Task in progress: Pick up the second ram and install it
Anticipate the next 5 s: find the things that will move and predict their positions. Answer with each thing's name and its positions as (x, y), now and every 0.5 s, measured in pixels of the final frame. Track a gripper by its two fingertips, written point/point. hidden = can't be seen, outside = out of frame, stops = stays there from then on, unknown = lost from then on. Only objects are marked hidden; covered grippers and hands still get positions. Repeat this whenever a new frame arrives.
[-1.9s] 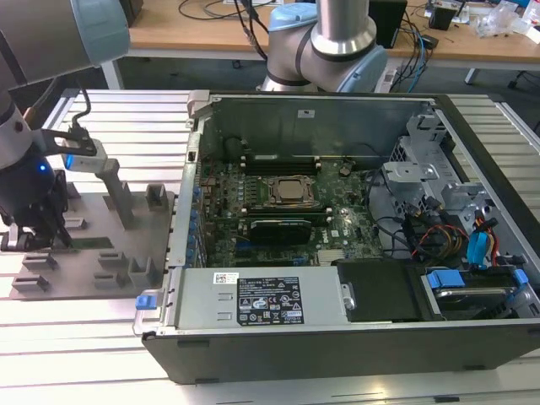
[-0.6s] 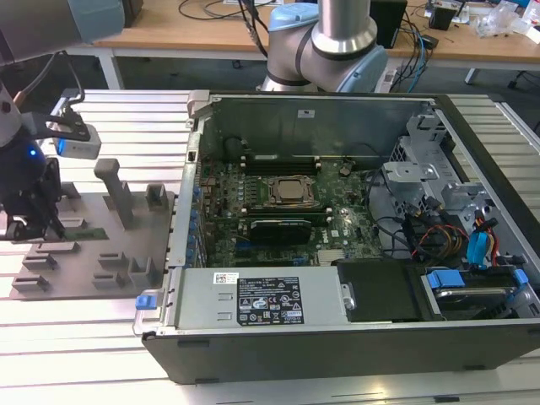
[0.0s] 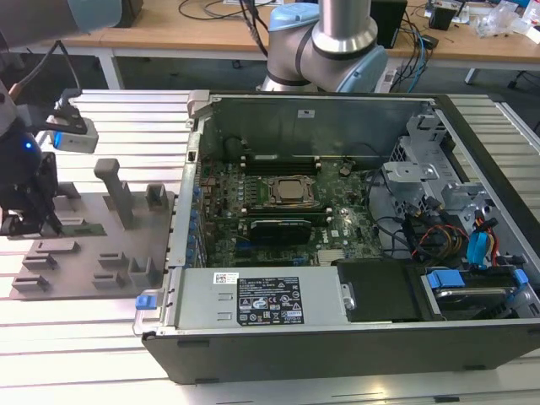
green RAM stick: (57, 231) (52, 226) (48, 220) (44, 215) (39, 209) (34, 204) (30, 198) (20, 186) (11, 175) (3, 161) (0, 149)
gripper: (58, 229)/(57, 231) (54, 224)/(53, 226) (51, 219)/(50, 221) (46, 213)/(45, 215) (43, 208)/(42, 211) (40, 204)/(39, 206) (35, 197)/(34, 199) (25, 182)/(24, 185) (16, 170)/(15, 172) (7, 157)/(6, 160) outside

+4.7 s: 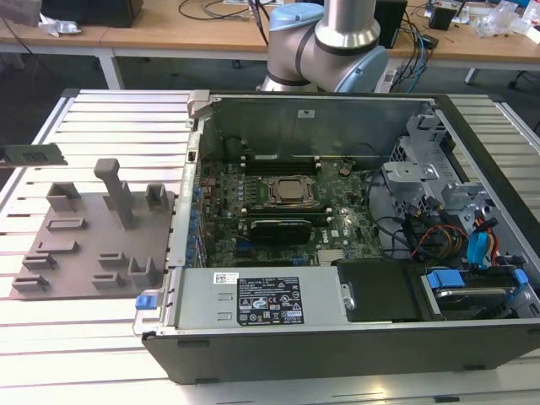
green RAM stick: (0, 156) (0, 145) (0, 134) (0, 122) (11, 124) (55, 128) (100, 132) (148, 134) (188, 137) (216, 138) (244, 140)
gripper: (4, 153)/(3, 156) outside outside outside (18, 123)/(17, 126) (71, 127)/(70, 129) (118, 130)/(117, 133) (158, 133)/(158, 135) (201, 135)/(200, 137) (231, 138)/(231, 140) (249, 140)/(249, 142)

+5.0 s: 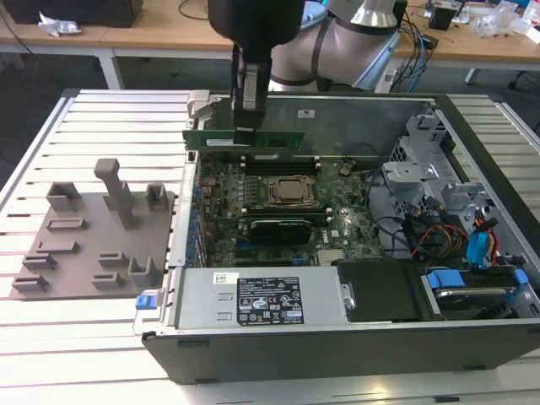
green RAM stick: (244, 140) (264, 147) (285, 153) (289, 156) (290, 157) (291, 159) (292, 160) (292, 163) (291, 167) (291, 171) (290, 175)
gripper: (249, 140)/(249, 142) (274, 151)/(274, 153) (286, 152)/(286, 154) (293, 150)/(293, 152) (293, 150)/(293, 152) (293, 150)/(293, 152) (292, 158)/(292, 160) (291, 164)/(291, 166) (291, 167)/(291, 169) (290, 170)/(290, 172) (290, 174)/(290, 176)

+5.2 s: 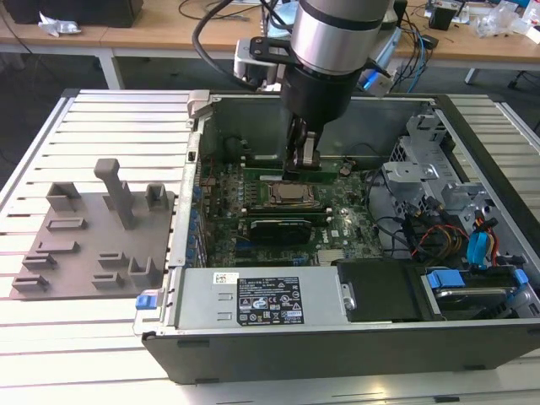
green RAM stick: (290, 176) (288, 176) (287, 178) (287, 181) (286, 183) (287, 186) (288, 193) (289, 199) (289, 203) stops
gripper: (289, 174)/(289, 176) (288, 173)/(288, 175) (287, 177)/(287, 179) (287, 180)/(287, 181) (286, 182)/(286, 184) (285, 183)/(285, 185) (286, 188)/(286, 190) (289, 197)/(289, 199) (288, 201)/(288, 202) stops

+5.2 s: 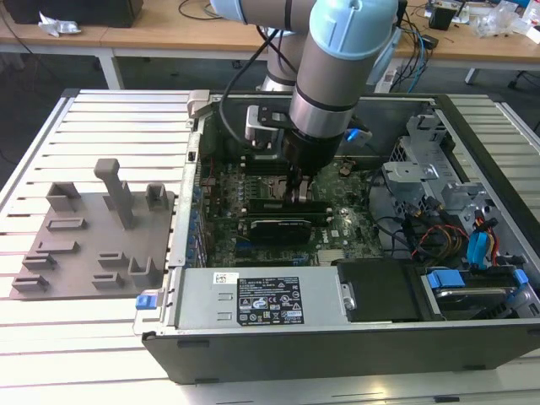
gripper: (288, 204)/(288, 205) (288, 204)/(288, 206) (288, 205)/(288, 207) (288, 206)/(288, 208) (288, 205)/(288, 210) (290, 195)/(290, 200) (291, 186)/(291, 186) (291, 186)/(291, 186) (303, 187)/(303, 187) (309, 188)/(309, 189) (322, 195)/(322, 195)

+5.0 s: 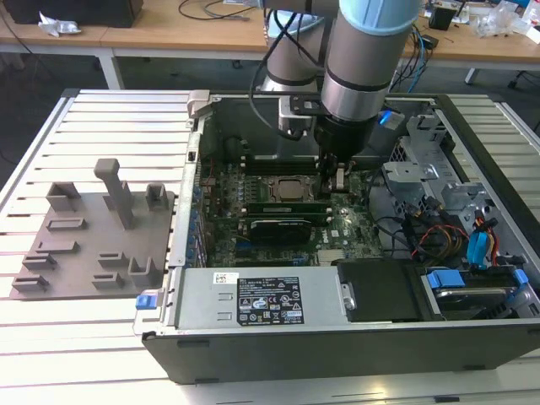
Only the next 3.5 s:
gripper: (322, 195)/(322, 195) (320, 202)/(320, 202) (318, 200)/(318, 200) (303, 200)/(303, 200) (278, 201)/(278, 201) (268, 202)/(268, 202) (269, 201)/(269, 201) (289, 200)/(289, 200)

